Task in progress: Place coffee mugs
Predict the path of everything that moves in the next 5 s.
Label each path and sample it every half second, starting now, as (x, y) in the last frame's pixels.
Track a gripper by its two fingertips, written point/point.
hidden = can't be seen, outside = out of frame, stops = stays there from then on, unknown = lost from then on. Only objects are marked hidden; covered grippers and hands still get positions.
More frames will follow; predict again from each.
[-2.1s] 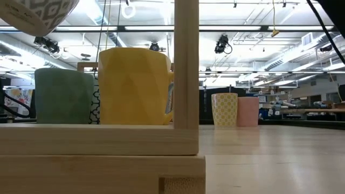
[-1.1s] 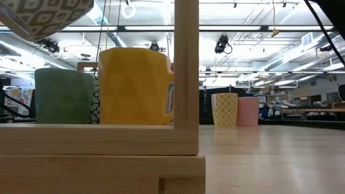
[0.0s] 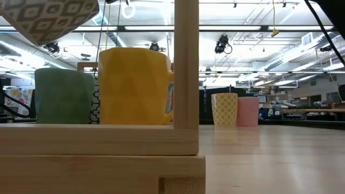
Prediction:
white mug with grey diamond pattern: (51, 3) (72, 16) (90, 11) (88, 14) (74, 21) (59, 28) (53, 41) (54, 59) (54, 76) (55, 81) (53, 81)
robot's left gripper: outside outside (69, 3)/outside (81, 23)/(81, 15) (81, 26)/(81, 19) (80, 34)/(82, 28) stops
robot's right gripper: outside outside outside outside outside outside (63, 15)/(62, 17) (66, 41)/(66, 42) (76, 51)/(75, 52) stops

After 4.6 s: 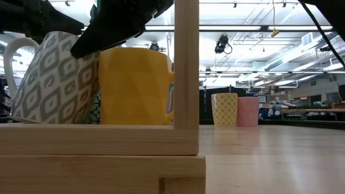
robot's left gripper: (80, 35)/(82, 29) (80, 35)/(82, 29) (80, 35)/(82, 29) (80, 35)/(82, 29) (80, 35)/(82, 29) (80, 35)/(82, 30) (80, 35)/(82, 30) (80, 35)/(82, 30) (80, 35)/(82, 30) (80, 35)/(82, 30) outside
robot's right gripper: (75, 50)/(74, 52) (76, 49)/(74, 53) (73, 43)/(70, 50) (72, 41)/(69, 48) (81, 19)/(80, 26) outside outside (204, 27)/(205, 30) (212, 74)/(214, 75) (213, 89)/(215, 89) (213, 92)/(214, 92)

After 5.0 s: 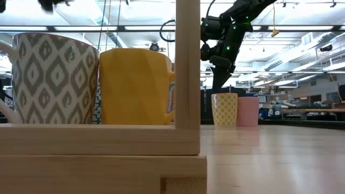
white mug with grey diamond pattern: (54, 82) (54, 82) (54, 82) (54, 82) (54, 82) (54, 82) (54, 82) (54, 82) (51, 84) (47, 85) (45, 85)

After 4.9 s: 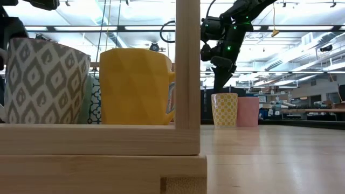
white mug with grey diamond pattern: (46, 85) (42, 85) (39, 85) stops
white mug with yellow dot pattern: (224, 110) (224, 110) (224, 110) (224, 110) (224, 110) (225, 110) (225, 110) (220, 104) (216, 70) (214, 31) (210, 8)
robot's left gripper: outside outside outside outside (22, 13)/outside (30, 14)/outside (30, 14)/outside (32, 8)/outside outside outside outside
robot's right gripper: (214, 92)/(216, 92) (214, 92)/(216, 92) (213, 92)/(215, 92) (213, 92)/(216, 91) (212, 93)/(216, 93) (216, 106)/(220, 105) (217, 107)/(218, 107) (215, 104)/(215, 104) (215, 68)/(215, 69) (223, 23)/(221, 24) outside

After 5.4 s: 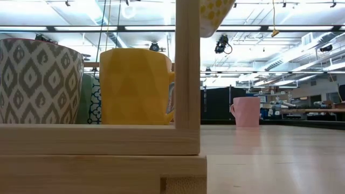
white mug with yellow dot pattern: (209, 2) (209, 0) (207, 0) (206, 0) (206, 0) (204, 0) (199, 0) (195, 0) hidden hidden hidden

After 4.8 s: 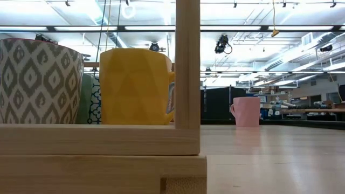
white mug with yellow dot pattern: hidden hidden hidden hidden hidden hidden hidden hidden (19, 0) (22, 12) (18, 40)
robot's right gripper: outside outside outside outside outside outside outside outside outside (34, 12)/(37, 17) (27, 33)/(31, 37)

